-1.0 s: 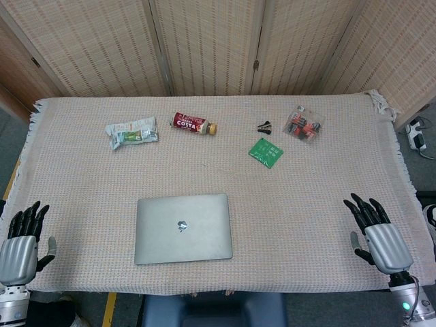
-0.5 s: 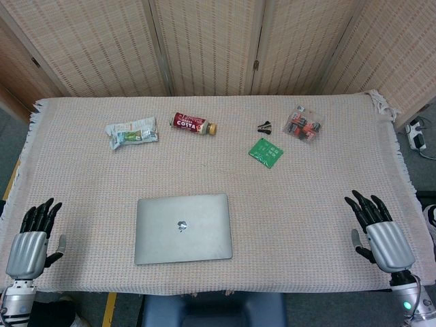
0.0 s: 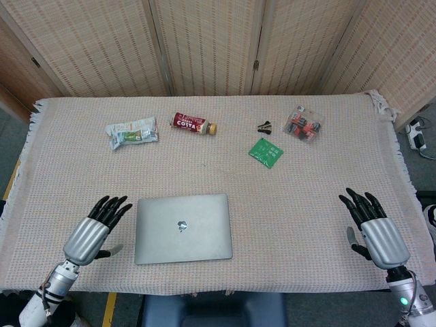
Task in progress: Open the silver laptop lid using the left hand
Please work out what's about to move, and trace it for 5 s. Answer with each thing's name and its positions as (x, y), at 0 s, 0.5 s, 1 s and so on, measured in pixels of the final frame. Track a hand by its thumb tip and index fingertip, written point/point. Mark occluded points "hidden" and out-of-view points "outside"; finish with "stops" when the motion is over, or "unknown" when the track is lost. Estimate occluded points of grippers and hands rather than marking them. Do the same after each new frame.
silver laptop: (183, 229) (183, 229) (183, 229) (183, 228) (182, 223) (180, 213) (176, 202) (175, 196) (174, 195) (174, 194) (174, 191)
left robot hand: (122, 245)/(131, 204) (171, 262)/(194, 226) (187, 263)/(211, 231) (188, 263)/(210, 230) (186, 255)/(205, 224) (184, 241)/(200, 216) (180, 221)/(194, 200) (178, 208)/(193, 186) (178, 206)/(193, 183) (178, 203)/(193, 181) (176, 201)/(190, 178)
right robot hand: (349, 228)/(339, 196) (347, 227)/(337, 196) (349, 228)/(339, 196) (351, 229)/(340, 197) (350, 231)/(339, 199) (345, 235)/(333, 203) (328, 246)/(313, 216) (295, 257)/(270, 234) (247, 249)/(222, 233) (228, 242)/(204, 227) (219, 242)/(196, 227)

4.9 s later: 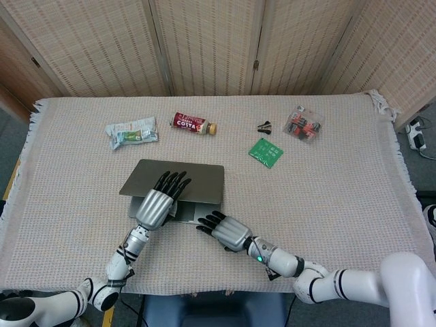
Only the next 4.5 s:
silver laptop: (174, 191) (174, 189) (175, 186) (176, 185) (177, 181) (178, 174) (178, 170) stops
left robot hand: (176, 202)/(191, 179) (176, 200)/(188, 172) (174, 191)/(184, 161) (176, 175)/(185, 144) (175, 155)/(182, 125) (168, 138)/(172, 107) (149, 127)/(146, 97) (136, 127)/(129, 97) (103, 162)/(97, 131) (83, 183)/(77, 151)
right robot hand: (219, 242)/(196, 228) (217, 241)/(194, 227) (214, 241)/(193, 226) (213, 240)/(192, 225) (214, 238)/(192, 223) (215, 236)/(193, 220) (215, 234)/(194, 219) (217, 234)/(196, 217) (259, 217)/(239, 195) (285, 206)/(265, 182)

